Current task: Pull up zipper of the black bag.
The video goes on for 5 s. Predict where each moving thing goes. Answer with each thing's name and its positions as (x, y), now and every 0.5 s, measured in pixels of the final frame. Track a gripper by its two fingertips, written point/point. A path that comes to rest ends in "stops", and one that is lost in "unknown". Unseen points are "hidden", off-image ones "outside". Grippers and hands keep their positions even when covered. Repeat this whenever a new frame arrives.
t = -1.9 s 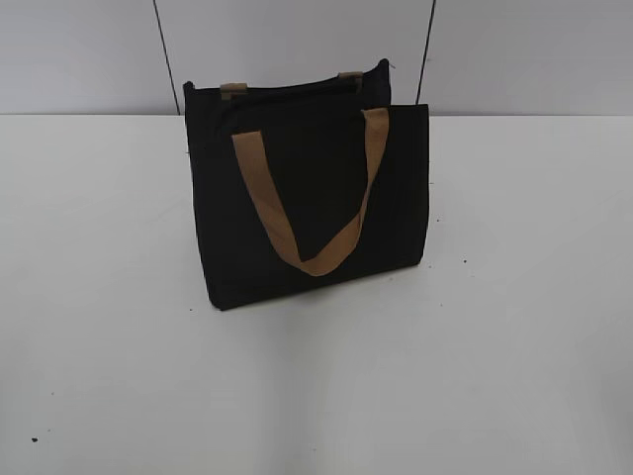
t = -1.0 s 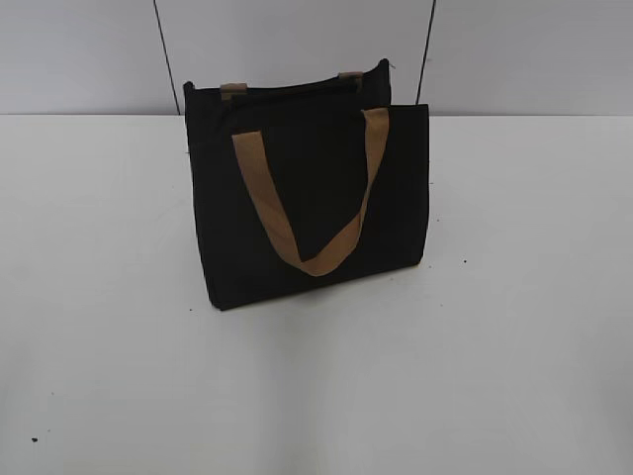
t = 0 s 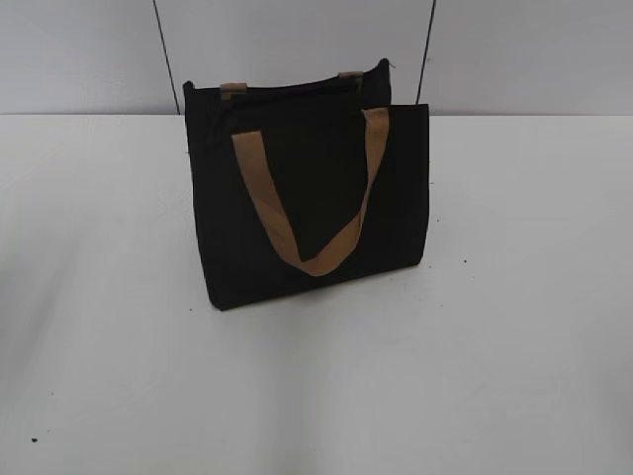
robot's left gripper: outside (14, 116)/(48, 119) (113, 191)/(142, 196) (174, 214)/(199, 221) (196, 191)/(220, 199) (198, 197)/(220, 204) (206, 177)/(222, 181) (202, 183)/(203, 183) (180, 156)/(182, 157) (143, 69)/(145, 70) (141, 69)/(143, 69)

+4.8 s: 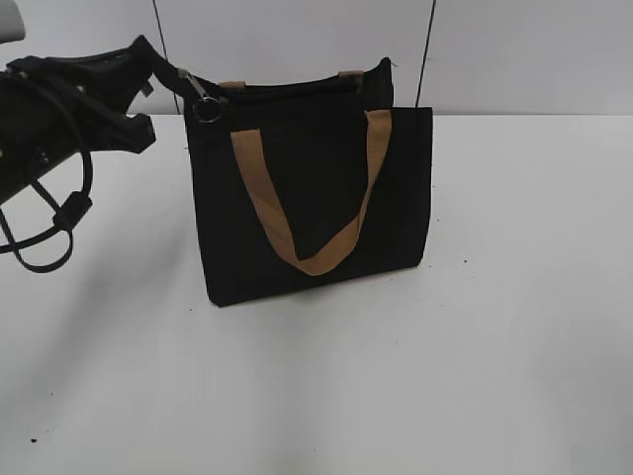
robot's left gripper: (140, 62)/(141, 62) (141, 70)/(143, 70) (141, 70)/(143, 70) (141, 71)/(143, 71) (141, 71)/(143, 71) (141, 69)/(143, 70) (136, 63)/(138, 64) (134, 58)/(135, 59) (134, 58)/(135, 58) (134, 64)/(136, 64) (129, 96)/(130, 97)
robot's right gripper: outside outside (554, 143)/(587, 117) (366, 132)/(398, 99) (241, 94)/(271, 62) (216, 108)/(240, 75) (211, 110)/(232, 80) (203, 127)/(221, 99) (199, 123)/(209, 107) (207, 111)/(207, 110) (202, 93)/(202, 93)

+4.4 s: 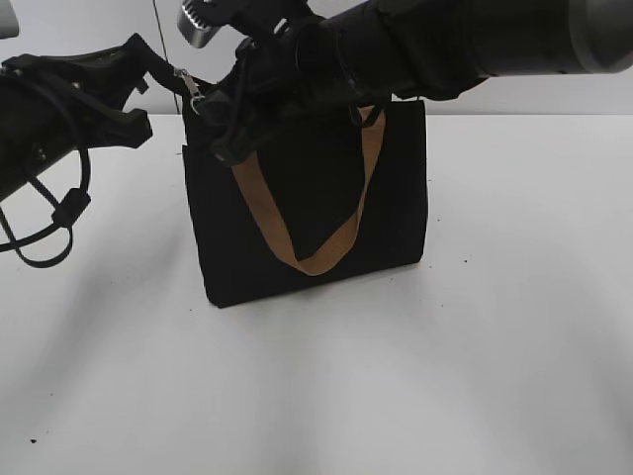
robot's left gripper: (134, 58)/(135, 59) (138, 87)/(139, 87) (128, 113)/(129, 114) (141, 130)/(143, 130) (140, 128)/(141, 129) (137, 132)/(138, 132) (137, 132)/(138, 132) (144, 130)/(146, 130) (139, 106)/(141, 106) (138, 91)/(139, 92) (134, 82)/(136, 83)
robot's right gripper: (207, 112)/(208, 111) (199, 95)/(200, 95) (209, 101)/(209, 101) (210, 83)/(211, 83) (212, 86)/(212, 86) (210, 114)/(214, 111) (208, 116)/(213, 113) (207, 119)/(213, 115) (191, 143)/(207, 133) (191, 122)/(211, 112) (194, 139)/(214, 129)

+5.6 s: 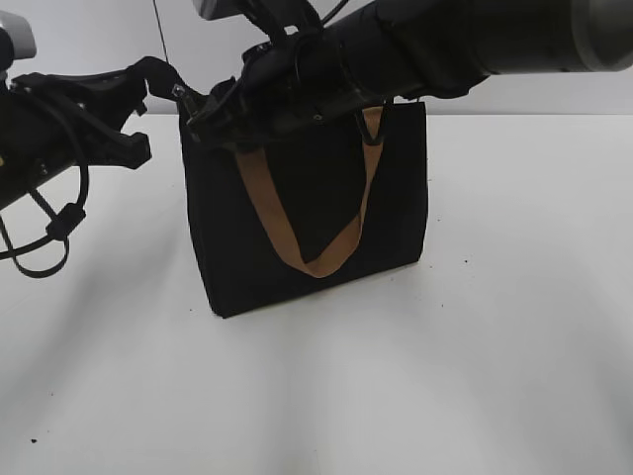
robot's left gripper: (137, 83)/(138, 83) (138, 88)/(140, 89) (137, 103)/(138, 104) (138, 102)/(140, 102) (112, 87)/(114, 88) (97, 90)/(99, 90) (100, 90)/(101, 91) (101, 91)/(103, 91) (91, 110)/(135, 118) (38, 160)/(92, 165) outside/(8, 239)
robot's right gripper: (199, 136)/(214, 128) (207, 126)/(207, 126) (205, 78)/(205, 78) (289, 62)/(289, 62) (350, 62)/(350, 62) (392, 62)/(392, 62) (403, 79)/(403, 79) (397, 68)/(420, 63) (396, 69)/(425, 62) (447, 101)/(476, 87) (519, 174)/(548, 158)

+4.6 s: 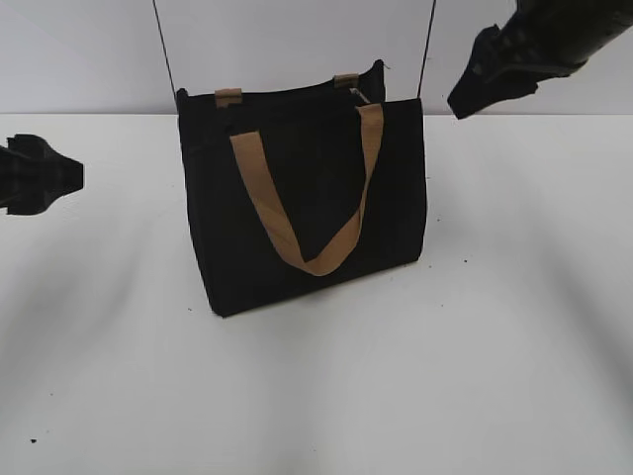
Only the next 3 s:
robot's left gripper: (21, 174)/(78, 176) outside outside outside stops
robot's right gripper: (459, 115)/(488, 101) (532, 172)/(565, 157) outside outside stops

